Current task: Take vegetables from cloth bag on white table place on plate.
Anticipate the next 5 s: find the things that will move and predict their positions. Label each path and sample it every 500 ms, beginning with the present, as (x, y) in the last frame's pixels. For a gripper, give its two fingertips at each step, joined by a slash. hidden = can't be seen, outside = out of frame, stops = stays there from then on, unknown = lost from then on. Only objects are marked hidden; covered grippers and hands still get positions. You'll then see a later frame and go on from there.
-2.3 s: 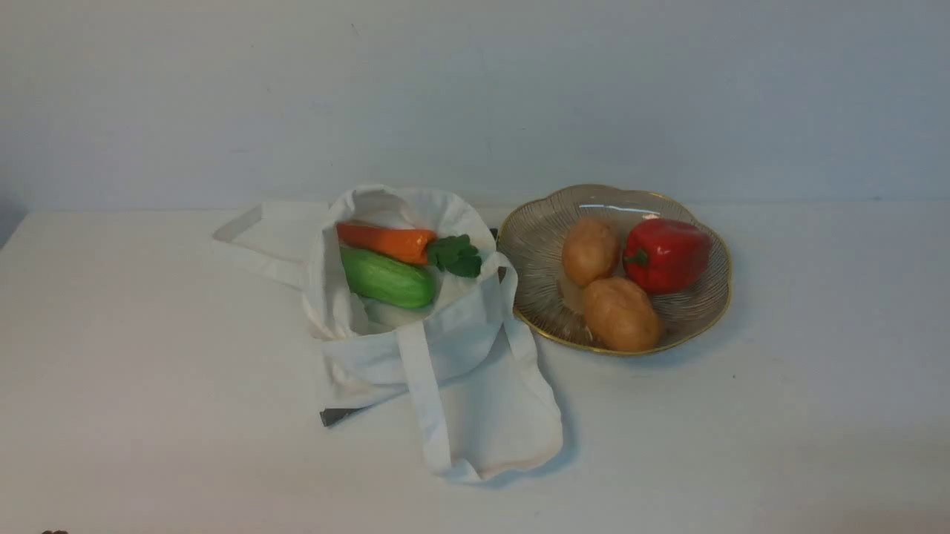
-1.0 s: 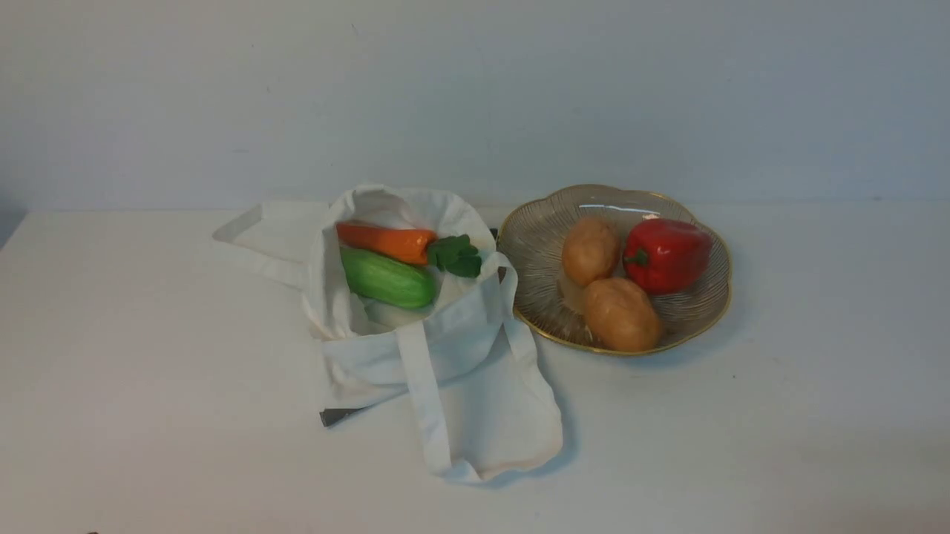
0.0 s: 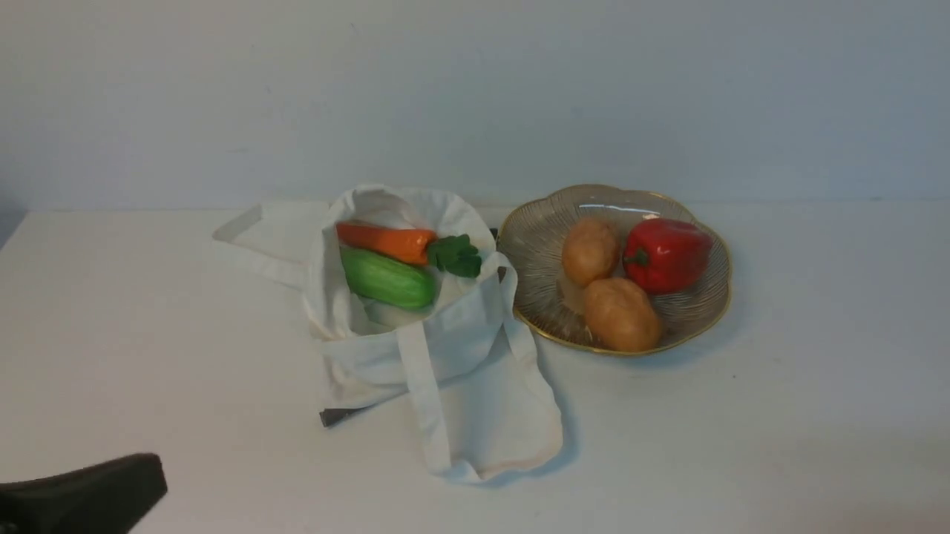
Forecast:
orange carrot with green leaves: (411, 246) (411, 246) (411, 246) (411, 246) (411, 246) (413, 239) (414, 240) (508, 188) (588, 165) (573, 227) (557, 249)
robot's left gripper: (162, 454)/(162, 454) (247, 369)/(251, 369) (343, 260)/(384, 253) (375, 229)/(416, 219) (419, 209)/(432, 247) (425, 214)/(426, 254) (429, 216)/(435, 241) (463, 145)/(479, 170) (587, 125)/(616, 121) (564, 173)/(605, 169) (598, 163)/(641, 172)

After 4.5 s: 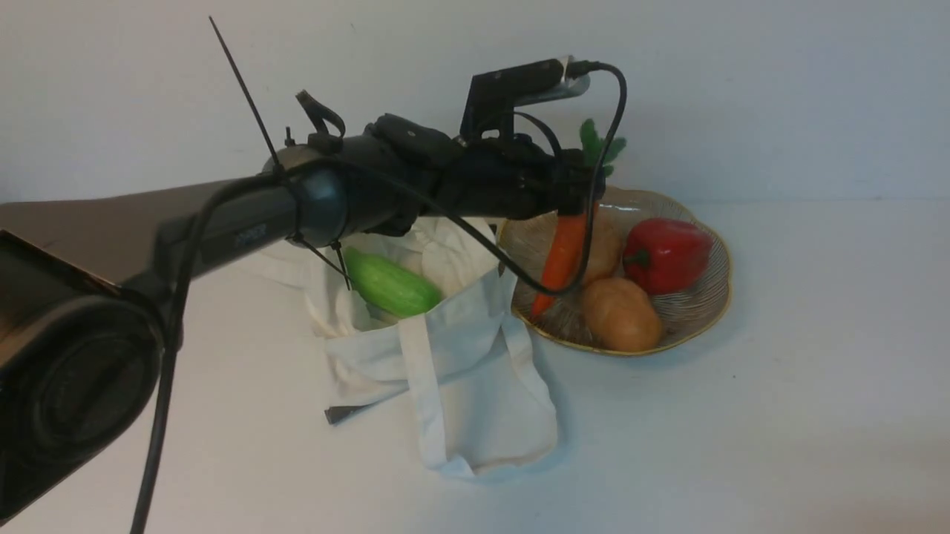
orange carrot with green leaves: (573, 227) (557, 249) stops
robot's left gripper: (564, 173)/(605, 169) (598, 163)/(641, 172) (420, 175)/(420, 175) (278, 400)/(278, 400) (253, 506)/(253, 506) (210, 511)/(210, 511) (50, 505)/(50, 505) outside outside stops

